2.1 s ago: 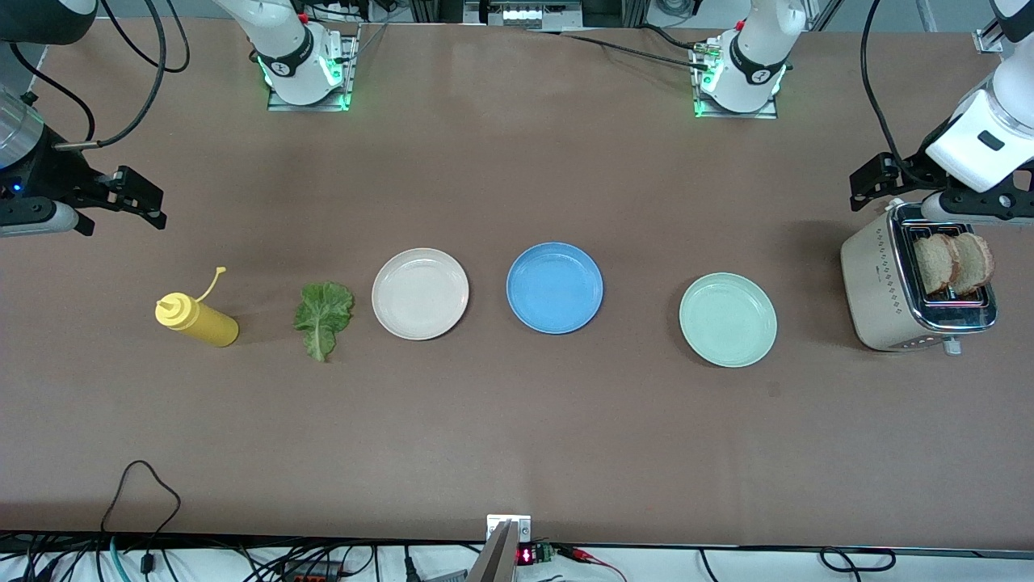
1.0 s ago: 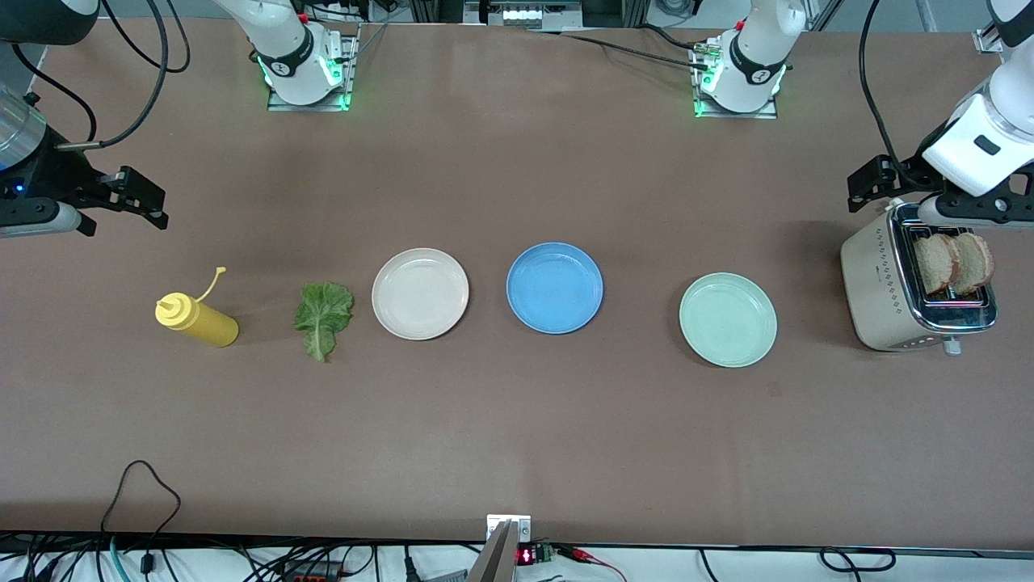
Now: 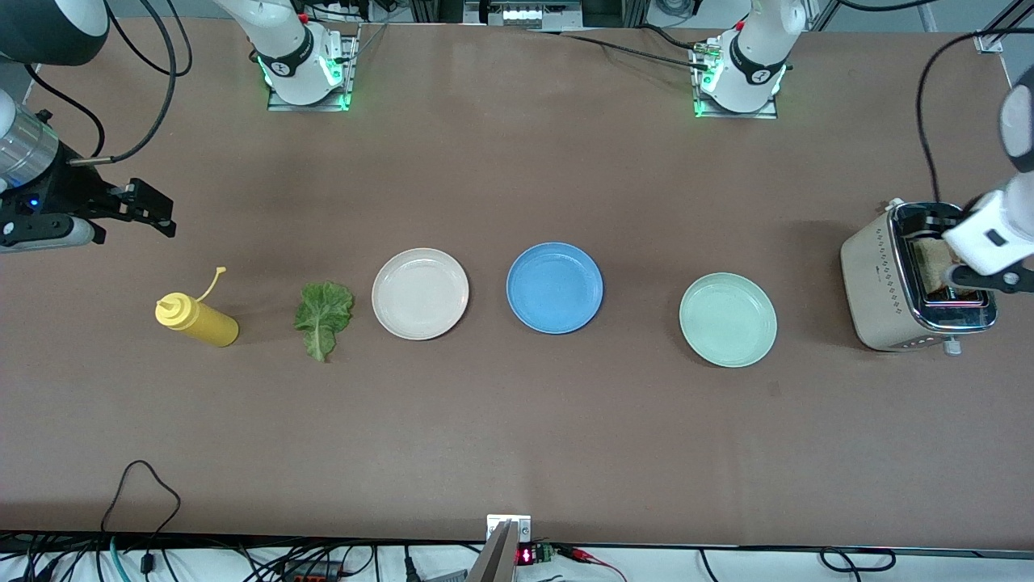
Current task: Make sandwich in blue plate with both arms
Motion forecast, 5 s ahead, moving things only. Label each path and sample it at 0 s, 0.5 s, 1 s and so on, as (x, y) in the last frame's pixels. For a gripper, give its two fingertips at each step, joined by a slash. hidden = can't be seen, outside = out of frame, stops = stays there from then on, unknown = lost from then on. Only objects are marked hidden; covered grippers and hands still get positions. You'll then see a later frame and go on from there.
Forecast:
bread slice: (932, 265) (932, 265) (932, 265) (932, 265) (932, 265) (944, 253) (960, 221) (838, 231) (700, 237) (609, 280) (565, 283)
robot's left gripper: (910, 235)/(977, 240) (940, 251)/(1000, 256) (927, 259)/(976, 266) (932, 257)/(956, 259) (938, 258)/(943, 258) (957, 249)/(961, 249) (994, 200)/(1000, 201) (858, 220)/(862, 222) (726, 232)/(729, 234) (621, 278)/(623, 279) (581, 278)/(582, 279)
robot's right gripper: (105, 238)/(169, 232) (95, 226)/(161, 220) (81, 187)/(149, 182) (77, 179)/(146, 173) (116, 189)/(182, 180) (182, 255)/(241, 247) (251, 320)/(300, 315) (286, 335)/(330, 330) (298, 351)/(340, 345) (304, 351)/(325, 347) (313, 348)/(315, 348)

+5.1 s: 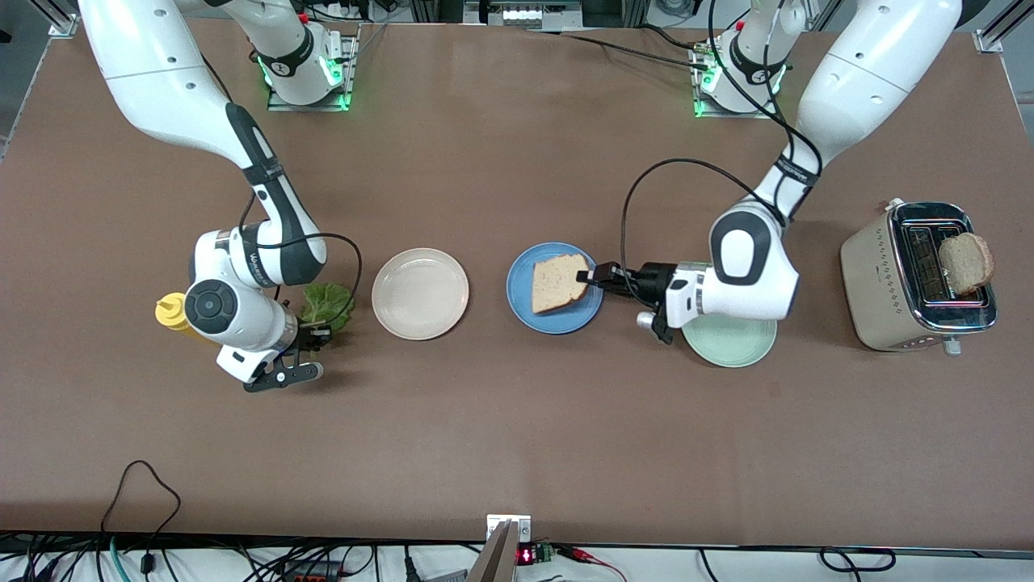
green lettuce leaf: (325, 315) (317, 301) (346, 298) hidden hidden hidden hidden (561, 296) stops
robot's left gripper: (577, 277)/(578, 278) (574, 274)/(575, 275) (566, 272)/(568, 273) (562, 270)/(570, 278) (592, 260)/(609, 285) (681, 243)/(703, 273) (810, 219)/(845, 257) (912, 234)/(975, 267) (912, 246)/(977, 267) (906, 246)/(968, 267) (904, 247)/(967, 266)
robot's right gripper: (311, 348)/(314, 347) (320, 341)/(323, 340) (365, 334)/(367, 331) (423, 321)/(424, 318) (477, 322)/(478, 320) (547, 314)/(548, 312) (575, 300)/(576, 298) (571, 316)/(580, 300) (538, 327)/(565, 286) (360, 353)/(410, 311) (184, 348)/(224, 296)

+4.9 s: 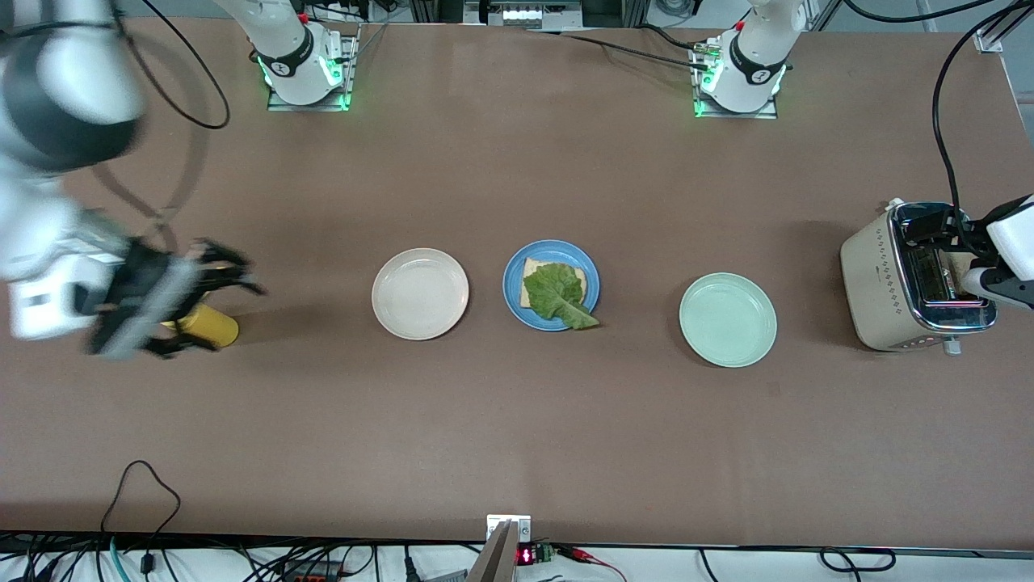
yellow mustard bottle: (199, 318) (199, 318) (199, 318) (199, 318) (199, 318) (199, 321) (199, 324) (225, 337) (280, 343) (346, 339) (396, 320)
robot's right gripper: (218, 345)/(260, 295) (90, 332)/(117, 280) (133, 324)/(152, 278) (167, 341)/(186, 298) (195, 344)/(210, 303) (217, 346)/(230, 305) (221, 342)/(228, 315) (249, 355)/(252, 330) (295, 361)/(297, 335) (344, 358)/(345, 333) (400, 339)/(402, 316)

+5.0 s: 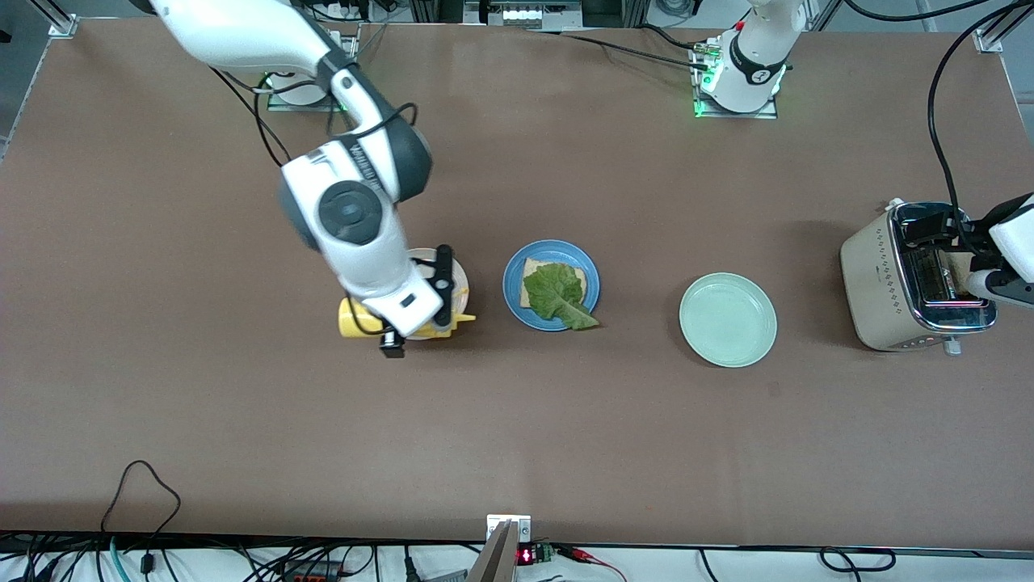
yellow mustard bottle: (396, 320) (446, 303) (455, 301) (433, 308) (364, 327) (307, 326) (232, 323) (226, 326) (250, 325) stops
robot's right gripper: (400, 340)/(401, 316) (443, 325)/(443, 304) (450, 324)/(449, 303) (433, 331)/(434, 309) (361, 345)/(368, 320) (295, 346)/(301, 319) (258, 335)/(260, 308) (256, 341)/(258, 317) (278, 337)/(280, 317) (273, 335)/(275, 313) (248, 348)/(255, 304)

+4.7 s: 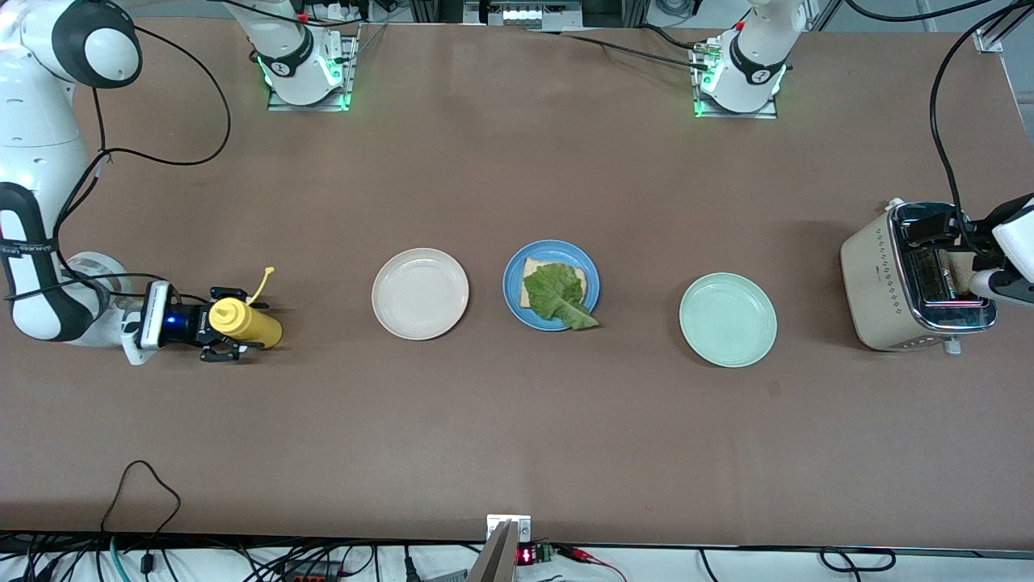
robot's left gripper: (907, 247)/(970, 263) (907, 247)/(970, 263) (907, 247)/(970, 263) (907, 247)/(971, 263) (907, 247)/(970, 263) (905, 248)/(969, 263) (923, 242)/(984, 244) (995, 253)/outside (966, 257)/(1011, 261) (958, 258)/(991, 263) (969, 253)/(976, 254)
robot's right gripper: (266, 341)/(269, 307) (232, 345)/(239, 301) (167, 330)/(172, 283) (95, 316)/(111, 266) (84, 294)/(126, 254) (116, 263)/(175, 244) (120, 243)/(182, 233) (111, 219)/(175, 211) (97, 231)/(163, 223) (91, 230)/(158, 221) (89, 228)/(155, 219)

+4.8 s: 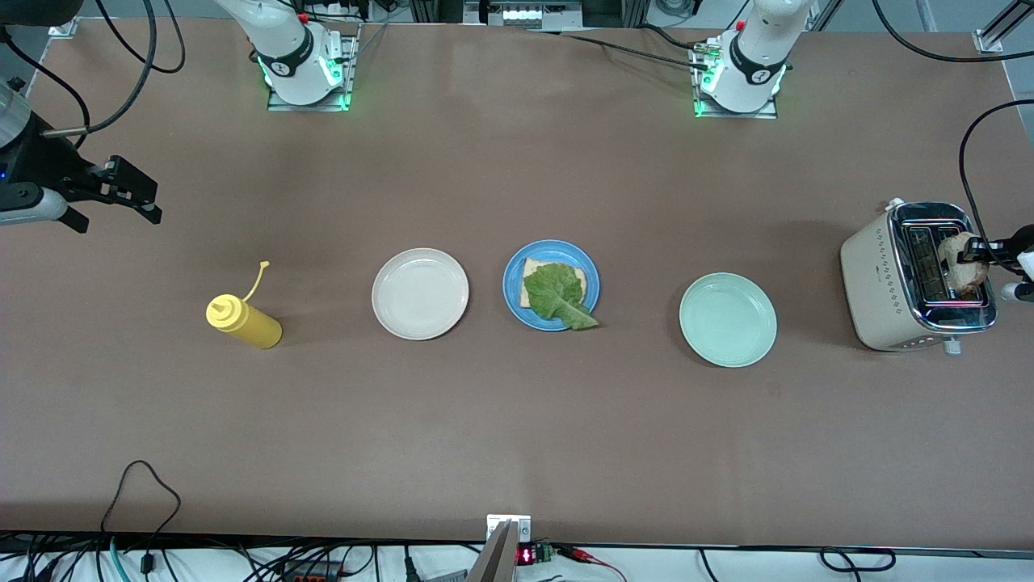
bread slice: (960, 264) (988, 265) (1016, 267) (902, 285) (732, 268) (623, 259) (556, 283) stops
robot's left gripper: (959, 258)/(972, 260) (993, 243)/(1001, 244) outside (922, 264)/(928, 268) (751, 248)/(756, 251) (638, 252)/(641, 255) (570, 274)/(572, 277) (574, 274)/(576, 276) (574, 274)/(579, 280) (595, 275)/(612, 298) (659, 270)/(680, 300)
robot's right gripper: (89, 228)/(156, 219) (82, 227)/(148, 220) (81, 227)/(148, 219) (84, 216)/(150, 212) (78, 213)/(146, 210) (78, 216)/(147, 213) (65, 219)/(135, 216) (59, 219)/(130, 217) (63, 222)/(134, 220) stops

